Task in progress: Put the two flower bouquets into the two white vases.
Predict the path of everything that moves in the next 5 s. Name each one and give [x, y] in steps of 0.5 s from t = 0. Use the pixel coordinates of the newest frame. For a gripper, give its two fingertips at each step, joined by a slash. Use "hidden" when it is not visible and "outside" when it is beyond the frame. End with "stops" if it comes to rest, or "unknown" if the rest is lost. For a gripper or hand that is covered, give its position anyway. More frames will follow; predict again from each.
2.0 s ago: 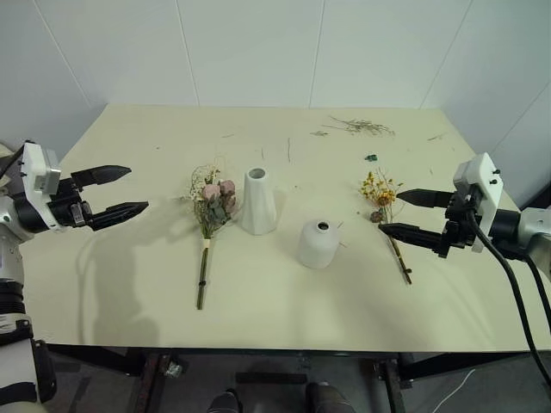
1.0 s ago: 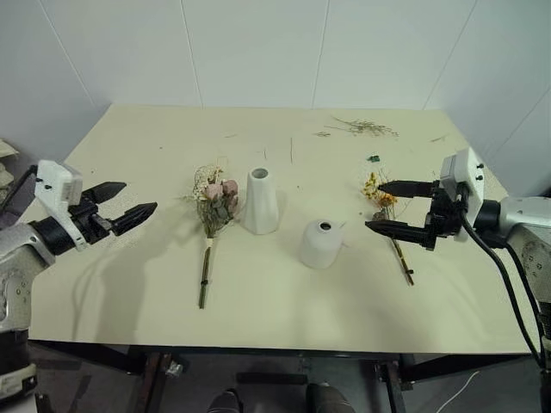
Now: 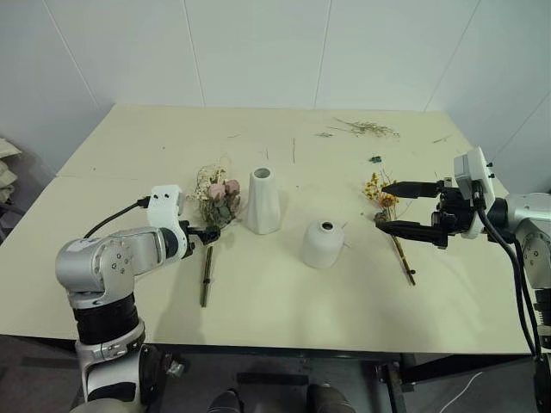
pink rose bouquet: [212, 220] [210, 218] [207, 212] [185, 96] [216, 34] [238, 38] [245, 54] [251, 70] [258, 87] [265, 120] [262, 116]
left gripper: [205, 231]/[220, 232] [208, 234]/[220, 237] [205, 231]/[210, 234] [192, 138]/[196, 140] [229, 62]/[234, 65] [254, 64]/[259, 67] [259, 87]/[264, 90] [263, 106]/[267, 110] [266, 128]/[271, 132] [252, 146]/[271, 161] [226, 150]/[239, 182]
right gripper: [381, 188]/[375, 225] [383, 191]/[378, 227] [390, 190]/[383, 226] [407, 178]/[398, 215] [414, 173]/[403, 212] [418, 177]/[404, 216] [420, 179]/[405, 218] [422, 179]/[405, 217] [423, 178]/[406, 215] [426, 178]/[408, 214] [421, 186]/[402, 219]

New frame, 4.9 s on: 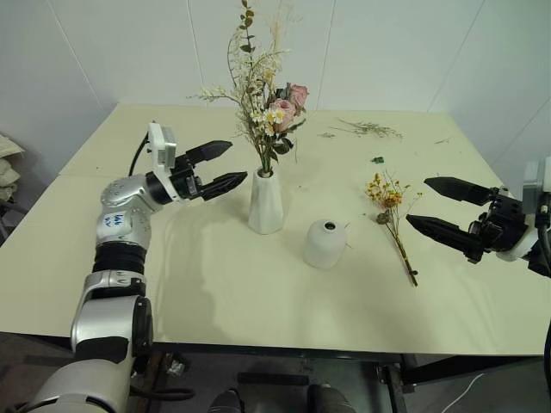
yellow dried flower bouquet: [388, 220] [388, 220] [388, 220] [388, 220] [388, 220] [385, 204] [368, 150] [346, 126] [329, 109] [328, 120] [328, 128]
left gripper: [232, 144]/[248, 174] [198, 174]/[201, 213] [177, 179]/[177, 222] [156, 185]/[153, 231] [138, 190]/[133, 239] [142, 186]/[138, 235] [152, 186]/[148, 232] [159, 185]/[153, 231] stops
right gripper: [424, 181]/[405, 217] [411, 205]/[387, 229] [404, 218]/[386, 235] [397, 232]/[385, 241] [389, 242]/[387, 245] [390, 226]/[387, 229] [369, 189]/[366, 192] [341, 177]/[337, 180] [318, 167]/[315, 171] [319, 174]/[315, 178] [319, 179]/[316, 183]

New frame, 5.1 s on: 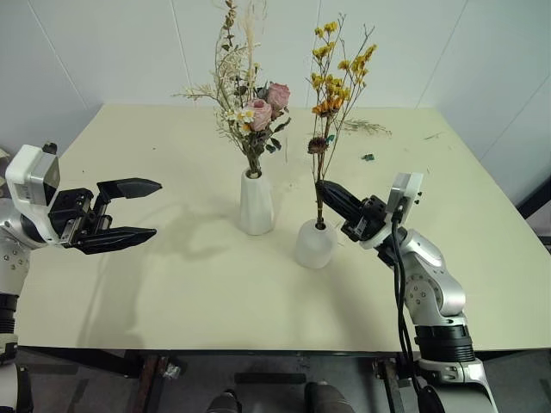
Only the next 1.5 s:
yellow dried flower bouquet: [328, 129] [325, 148] [323, 165] [323, 172]
right gripper: [319, 180]/[316, 184] [318, 192]/[314, 197] [327, 205]/[318, 218] [343, 207]/[325, 235]

